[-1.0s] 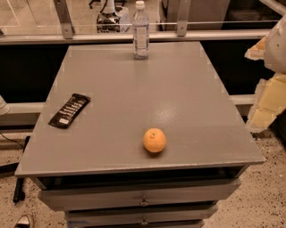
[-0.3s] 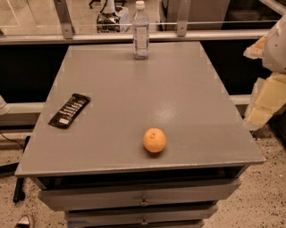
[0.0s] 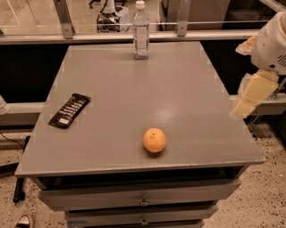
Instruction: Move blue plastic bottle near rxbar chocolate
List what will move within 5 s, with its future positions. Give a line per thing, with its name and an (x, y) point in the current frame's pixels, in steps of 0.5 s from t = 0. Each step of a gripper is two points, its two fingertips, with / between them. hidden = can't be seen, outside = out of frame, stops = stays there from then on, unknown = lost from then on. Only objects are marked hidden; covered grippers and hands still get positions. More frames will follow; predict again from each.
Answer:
clear plastic water bottle: (141, 32) (141, 32) (141, 32) (141, 32) (141, 32) (141, 32) (141, 32) (141, 32) (142, 32) (139, 31) (131, 32)
robot gripper: (233, 115)/(236, 50) (209, 91)/(224, 34) (186, 67)/(210, 21) (163, 53)/(190, 21) (149, 47)/(177, 21) (139, 45)/(168, 20) (127, 41)/(155, 18) (125, 39)/(145, 20) (127, 33)/(135, 26) (125, 33)/(132, 26) (117, 33)/(124, 26)

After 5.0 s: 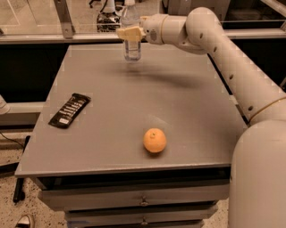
clear plastic water bottle: (131, 32) (124, 39) (116, 46) (106, 54) (91, 62) (85, 66) (83, 68) stops
robot gripper: (117, 33)/(124, 26) (109, 40)/(116, 33) (102, 47)/(108, 39) (91, 55)/(97, 46) (75, 64)/(81, 53) (69, 68)/(76, 57) (68, 72)/(75, 59) (68, 75)/(74, 60) (67, 77)/(74, 58) (75, 84)/(81, 46) (90, 80)/(95, 34)

